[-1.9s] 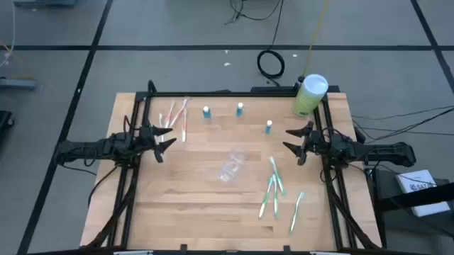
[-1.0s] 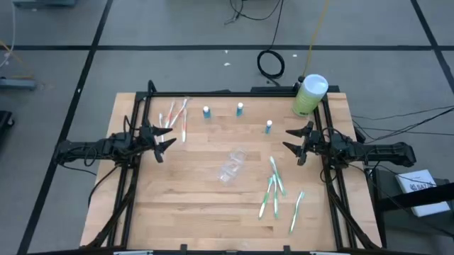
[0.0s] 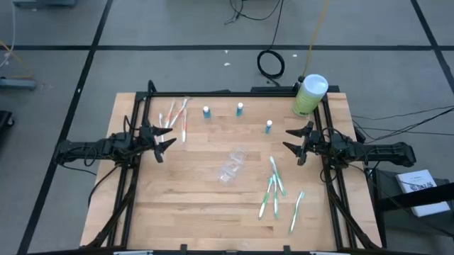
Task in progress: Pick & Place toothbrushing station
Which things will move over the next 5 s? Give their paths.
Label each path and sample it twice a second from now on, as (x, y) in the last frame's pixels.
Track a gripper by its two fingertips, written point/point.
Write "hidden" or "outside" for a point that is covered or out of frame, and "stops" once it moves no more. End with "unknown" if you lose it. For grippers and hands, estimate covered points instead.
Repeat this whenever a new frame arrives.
robot's right gripper: (282, 144)/(285, 134) (282, 144)/(285, 134) (282, 144)/(285, 134) (282, 144)/(285, 134) (282, 144)/(285, 134) (283, 140)/(287, 129) (284, 138)/(288, 128) (301, 170)/(294, 158) (304, 164)/(295, 154) (299, 150)/(293, 140) (300, 150)/(293, 142)

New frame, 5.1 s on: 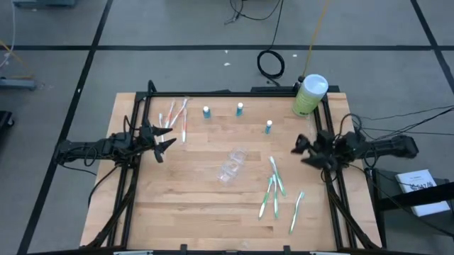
green and white toothbrush: (297, 212) (297, 212) (297, 212) (296, 212) (298, 214) (298, 209) (284, 187) (259, 156) (247, 140) (240, 139) (240, 141)
robot's right gripper: (301, 160)/(292, 152) (285, 204)/(281, 195) (292, 210)/(298, 207) (292, 207)/(299, 206) (295, 204)/(296, 204) (295, 201)/(296, 201) (278, 182)/(278, 182) (260, 150)/(260, 150) (247, 137)/(247, 137) (241, 137)/(241, 137) (243, 138)/(243, 138)

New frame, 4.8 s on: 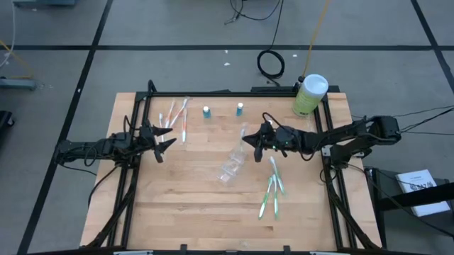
green and white toothbrush: (277, 176) (277, 176) (277, 176) (277, 176) (277, 176) (278, 176) (277, 174) (269, 164) (256, 154) (242, 145) (237, 142)
robot's right gripper: (242, 137)/(242, 137) (242, 139)/(242, 139) (239, 142)/(240, 140) (238, 144)/(240, 136) (265, 156)/(270, 148) (267, 161)/(272, 155) (267, 160)/(271, 156) (261, 157)/(261, 156) (243, 142)/(243, 141) (232, 131)/(232, 130) (231, 132)/(231, 131)

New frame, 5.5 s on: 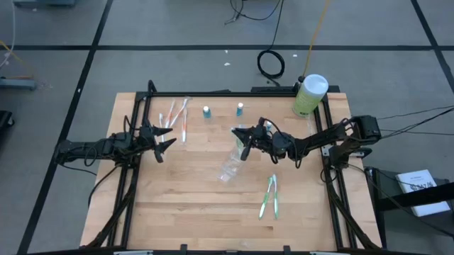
robot's right gripper: (233, 129)/(233, 128) (235, 131)/(236, 131) (240, 131)/(240, 131) (239, 133)/(241, 129) (240, 142)/(245, 132) (258, 160)/(263, 150) (275, 181)/(280, 176) (271, 187)/(277, 183) (273, 185)/(278, 181) stops

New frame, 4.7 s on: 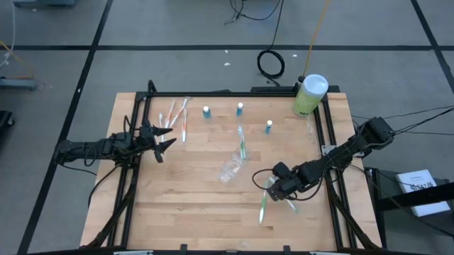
green and white toothbrush: (284, 195) (276, 186) (250, 148) (252, 143) (247, 145) stops
robot's right gripper: (276, 185)/(277, 185) (269, 176)/(269, 176) (250, 144)/(250, 144) (254, 134)/(254, 134) (248, 137)/(248, 137) (249, 135)/(249, 135) (249, 137)/(249, 137) (249, 138)/(249, 137) (248, 140)/(251, 134) (254, 158)/(253, 148) (254, 203)/(255, 192)

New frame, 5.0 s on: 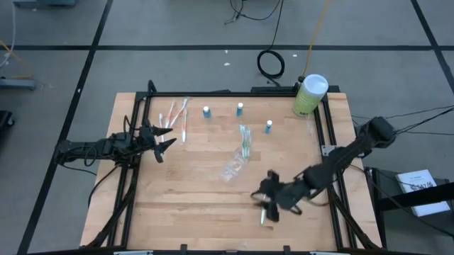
green and white toothbrush: (264, 204) (265, 204) (270, 202) (273, 201) (271, 201) (269, 201) (267, 200) (266, 198) (257, 185) (244, 150) (241, 140)
robot's right gripper: (254, 203)/(255, 192) (255, 229)/(257, 220) (267, 214)/(270, 206) (263, 194)/(268, 186) (261, 194)/(265, 187) (256, 194)/(260, 188) (254, 196)/(258, 189) (255, 189)/(256, 189) (246, 178)/(246, 177) (241, 140)/(241, 140) (237, 132)/(237, 132)

